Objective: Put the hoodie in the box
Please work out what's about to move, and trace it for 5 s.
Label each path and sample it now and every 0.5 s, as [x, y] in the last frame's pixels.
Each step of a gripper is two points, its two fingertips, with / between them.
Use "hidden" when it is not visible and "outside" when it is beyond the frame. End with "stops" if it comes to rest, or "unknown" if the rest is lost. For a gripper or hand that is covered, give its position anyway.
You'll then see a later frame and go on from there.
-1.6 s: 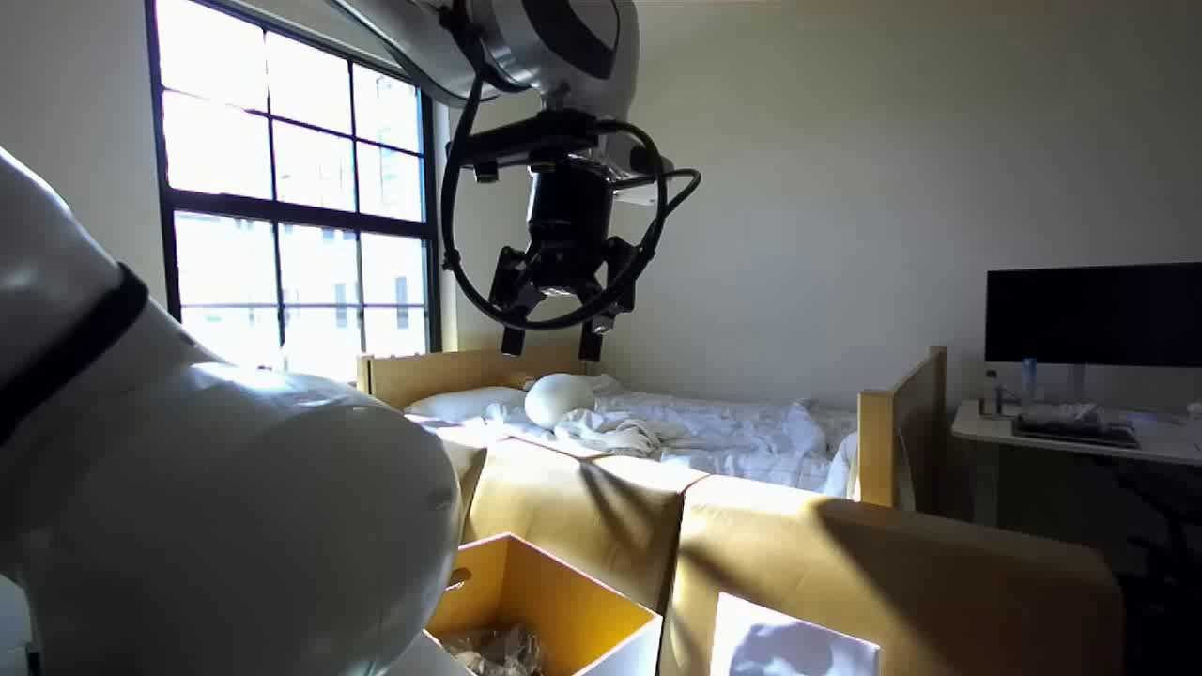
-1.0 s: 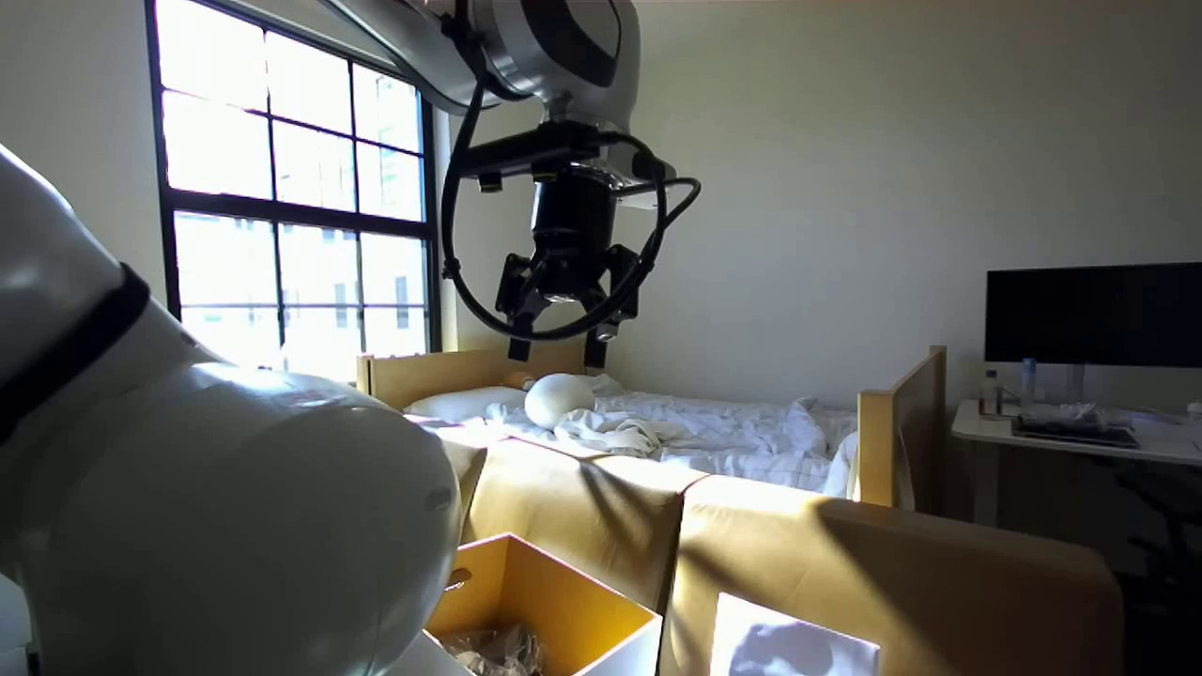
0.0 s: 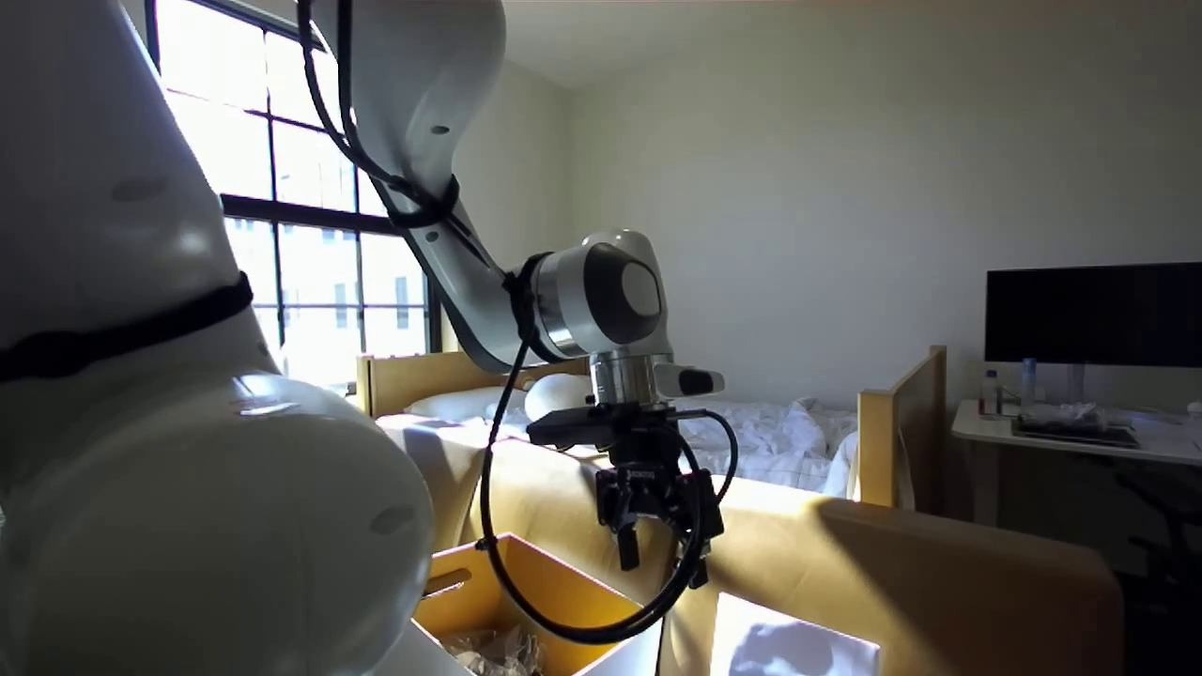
gripper: [697, 585]/[635, 570] [737, 665]/[665, 654] outside outside outside outside outside outside outside outside [689, 536]/[685, 531]

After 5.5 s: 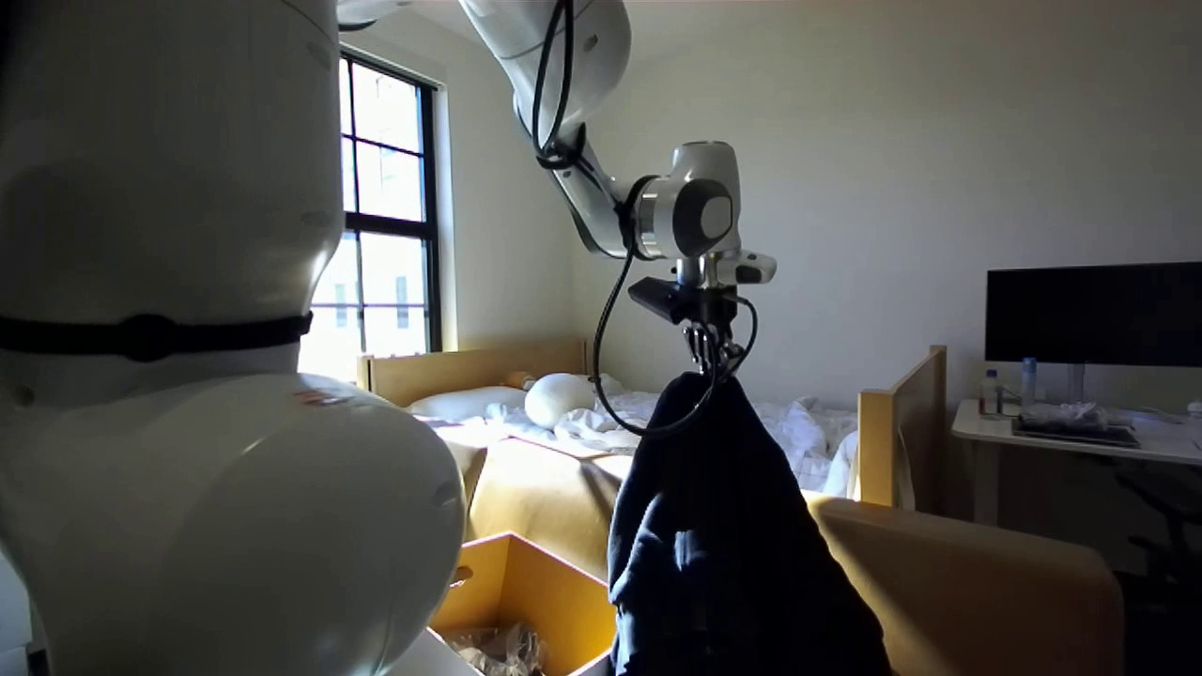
dark navy hoodie: [736, 573] [705, 497] [674, 422] [639, 335] [582, 242] [515, 227] [546, 334] [513, 470] [496, 541] [539, 573] [508, 584]
gripper: [714, 400]/[710, 397] [718, 380]/[714, 377] [673, 275]/[670, 272] [631, 163]/[629, 160] [574, 40]/[571, 37] [512, 52]/[510, 48] [551, 193]/[551, 189] [472, 325]/[475, 321] [511, 409]/[516, 405] [569, 455]/[575, 451] [460, 475]/[466, 472]

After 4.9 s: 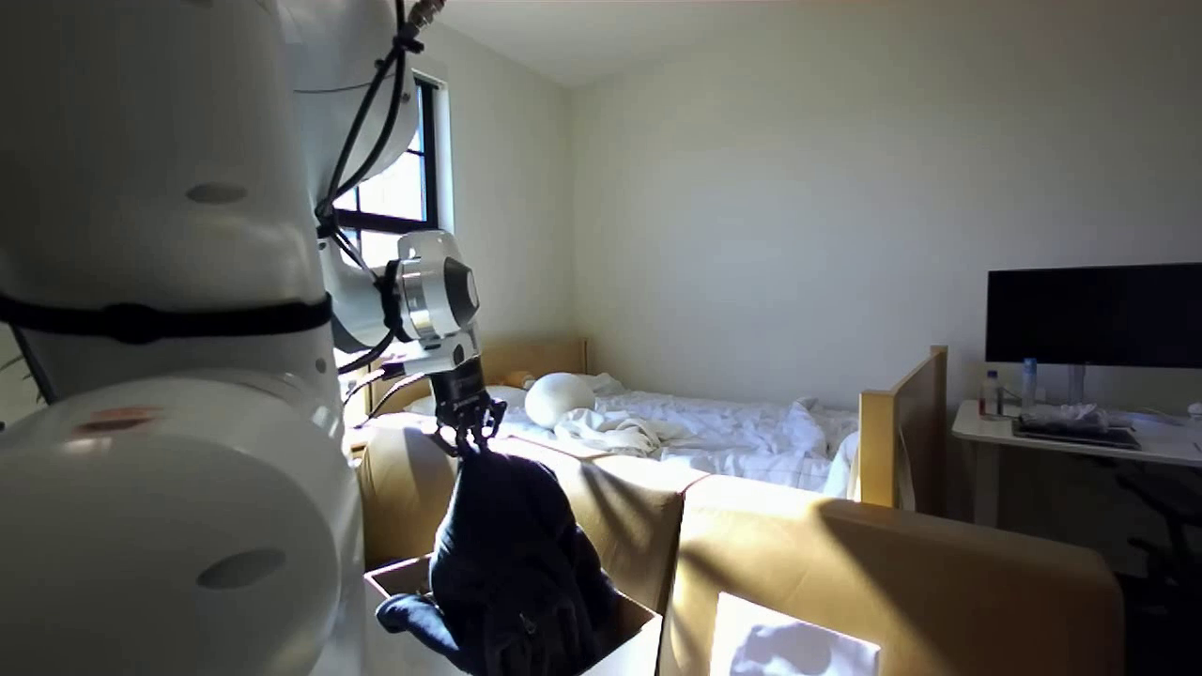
dark navy hoodie: [511, 582] [490, 596] [492, 598] [496, 599] stops
gripper: [476, 472]/[482, 468] [438, 521]/[446, 518] [428, 546]/[435, 542] [468, 530]/[481, 519] [517, 489]/[536, 463] [478, 531]/[510, 500] [593, 419]/[619, 386] [645, 342]/[662, 313] [660, 312]/[671, 291] [666, 286]/[660, 274] [727, 309]/[702, 297]

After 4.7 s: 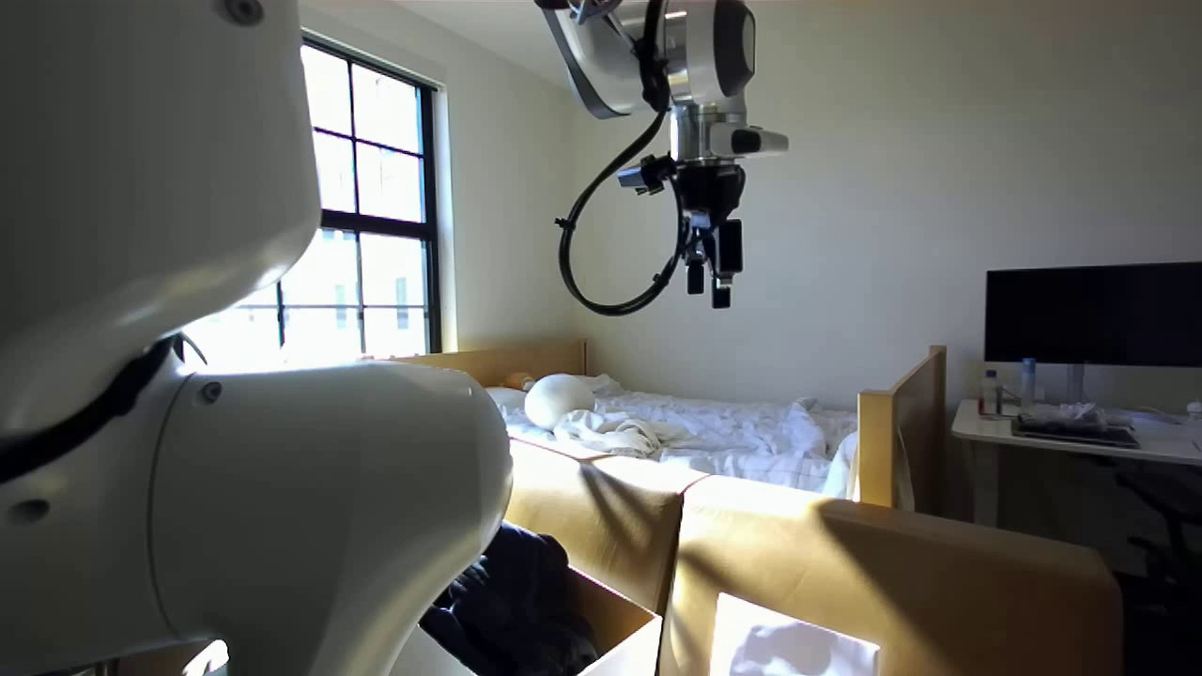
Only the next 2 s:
gripper: [719, 306]/[697, 293] [713, 307]/[692, 292] [653, 337]/[622, 326] [694, 345]/[636, 349] [775, 340]/[709, 348]

